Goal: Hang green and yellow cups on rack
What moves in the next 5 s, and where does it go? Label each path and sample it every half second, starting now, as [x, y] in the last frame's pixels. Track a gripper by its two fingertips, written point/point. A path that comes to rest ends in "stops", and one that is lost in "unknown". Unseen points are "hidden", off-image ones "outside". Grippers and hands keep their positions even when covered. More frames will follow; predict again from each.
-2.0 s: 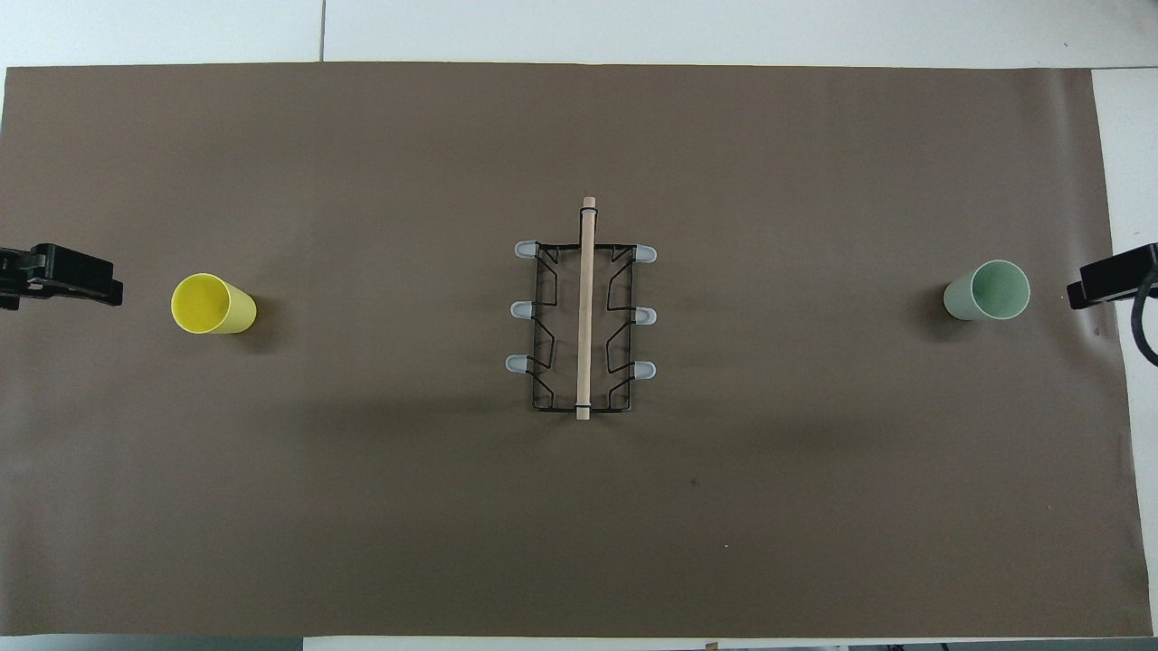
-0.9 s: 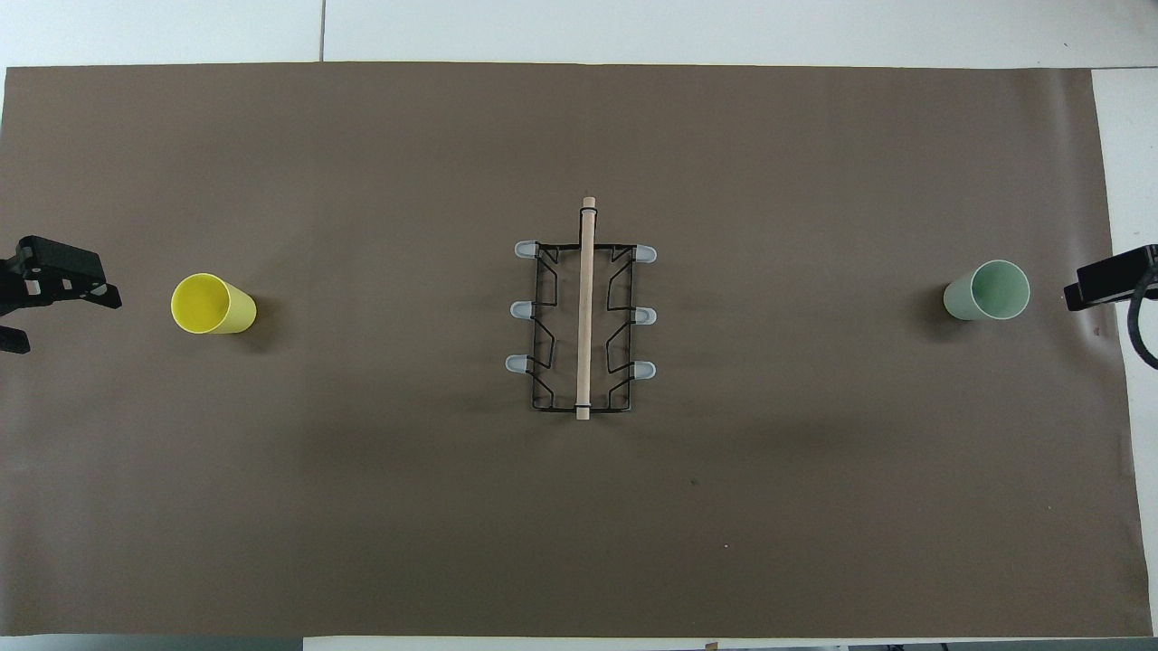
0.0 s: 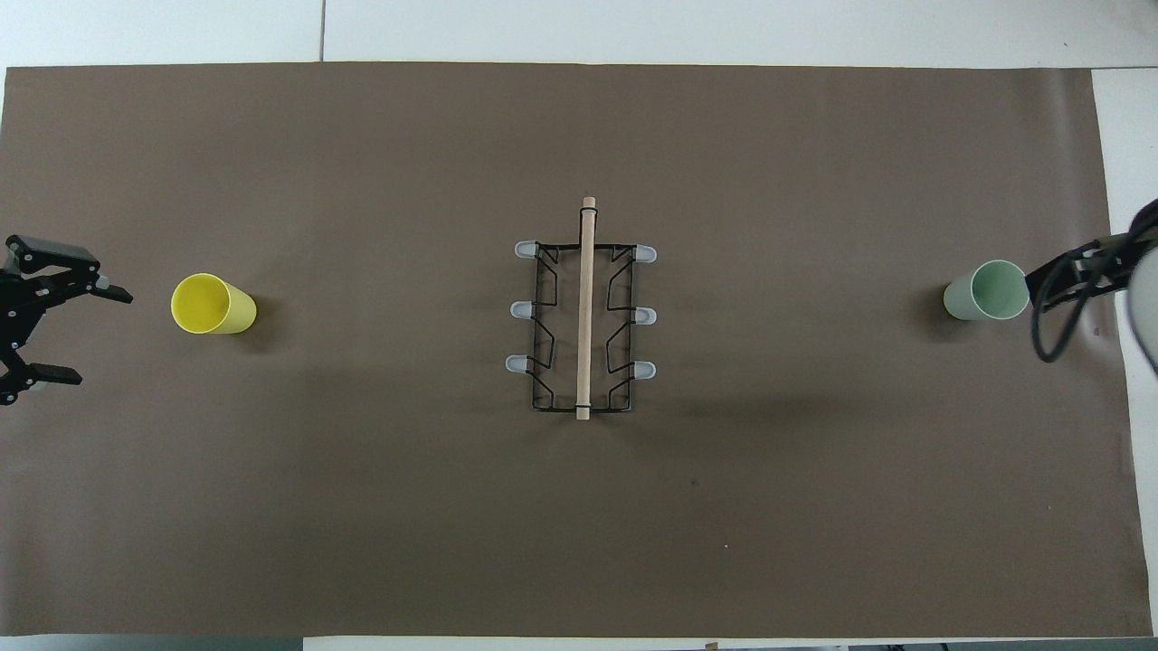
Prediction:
yellow cup: [214, 304] [214, 304] [214, 304] [214, 304] [214, 304] [222, 304] [231, 295] [189, 251] [258, 240] [371, 266] [430, 315]
robot's left gripper: [120, 295]/[75, 372] [139, 272]/[127, 350] [130, 270]/[136, 338] [168, 296]/[185, 354] [192, 303]/[216, 358] [227, 286]/[254, 340] [249, 279]/[269, 318] [197, 227]/[218, 271] [245, 187]/[250, 240] [357, 231]/[344, 284] [415, 292]/[394, 342]
robot's right gripper: [1146, 284]/[1043, 301] [1030, 258]/[951, 301] [978, 266]/[946, 333] [962, 260]/[951, 330] [917, 252]/[928, 316] [923, 267]/[940, 326] [939, 261]/[955, 320] [951, 257]/[966, 317] [964, 251]/[979, 311] [975, 261]/[988, 322] [992, 264]/[1002, 327]

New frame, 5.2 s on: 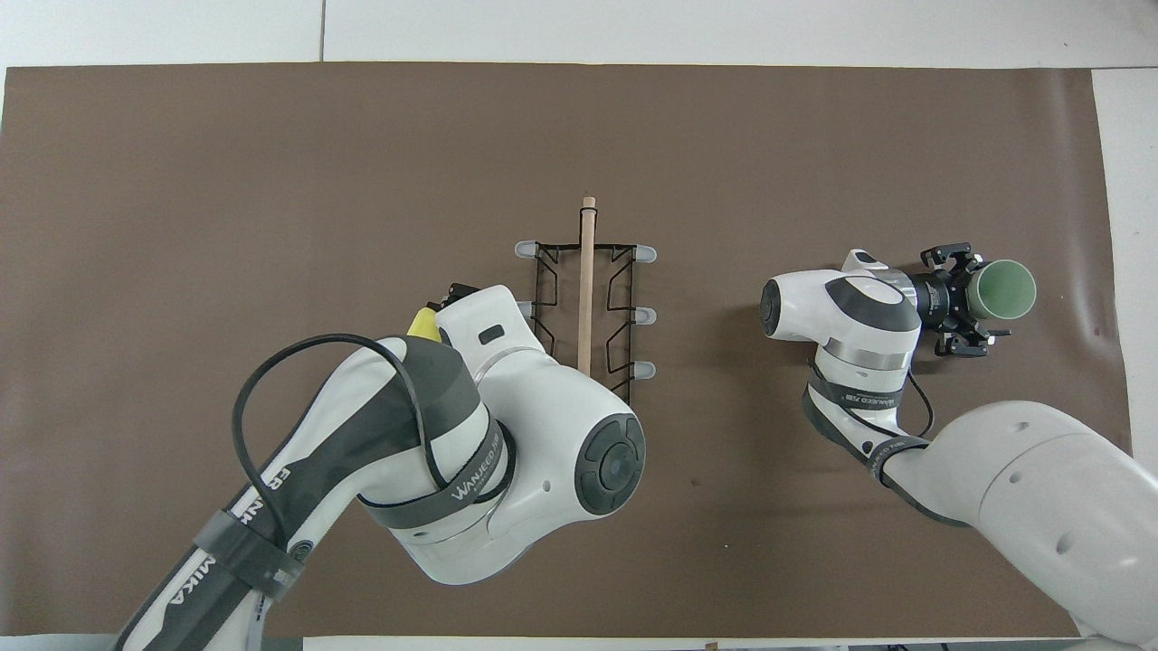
yellow cup: [440, 331] [470, 350] [494, 353] hidden [528, 367] stops
pale green cup: [1001, 291] [1020, 287] [1055, 278] hidden [986, 289] [910, 318] [837, 303] [754, 308] [667, 351] [657, 354] [653, 349]
robot's left gripper: [432, 305]/[411, 354] [465, 321]/[443, 368] [500, 318]/[474, 365] [491, 302]/[456, 374] [386, 282]/[319, 329] [284, 277]/[206, 304] [184, 270]/[101, 295] [112, 276]/[18, 293] [106, 304]/[12, 314] [102, 305]/[7, 315] [102, 293]/[6, 304]
robot's right gripper: [994, 265]/[1004, 327] [1017, 259]/[1021, 307] [1063, 246]/[1045, 296] [1074, 268]/[1033, 309] [1006, 272]/[966, 310] [912, 305]/[880, 345] [815, 271]/[797, 308] [729, 274]/[713, 315] [644, 336]/[621, 379] [647, 330]/[624, 371] [643, 323]/[619, 363]

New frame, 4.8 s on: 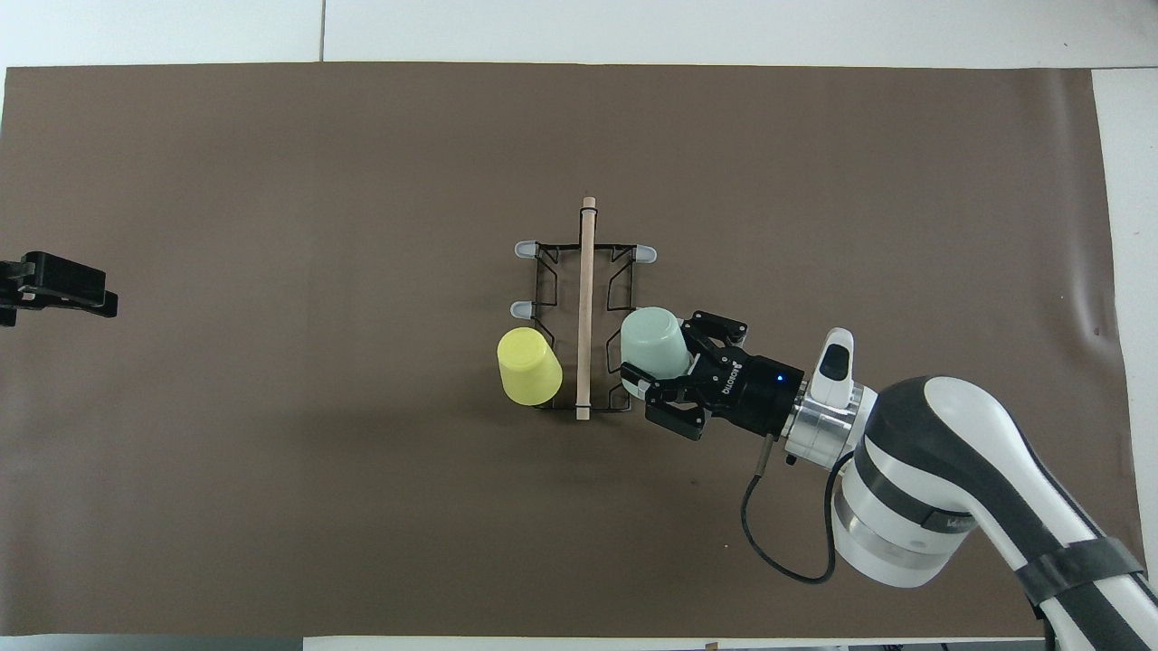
pale green cup: [655, 351] [648, 350] [637, 360] [631, 368] stops
robot's right gripper: [645, 326]/[621, 366] [644, 324]/[619, 364] [633, 335]/[608, 374] [623, 343]/[602, 382] [624, 346]/[602, 384] [623, 347]/[603, 384] [637, 344]/[608, 398] [678, 326]/[650, 385] [734, 326]/[717, 388] [841, 305]/[833, 369] [933, 273]/[922, 334]

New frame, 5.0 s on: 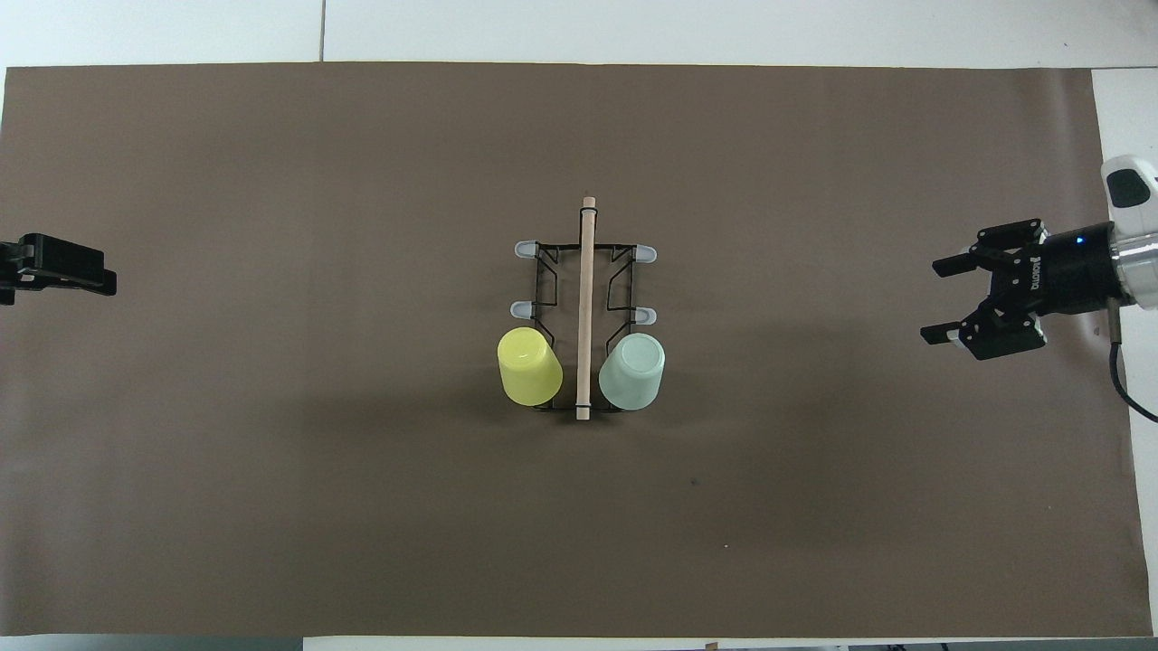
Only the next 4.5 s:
robot's right gripper: [936, 271]/[925, 333] [1018, 239]/[975, 295] [1117, 288]/[1032, 316] [1109, 343]/[1017, 359] [1123, 310]/[1028, 324] [1140, 310]/[1042, 319] [1155, 301]/[1057, 305] outside/[1069, 304] outside/[1074, 299] outside/[1070, 295]

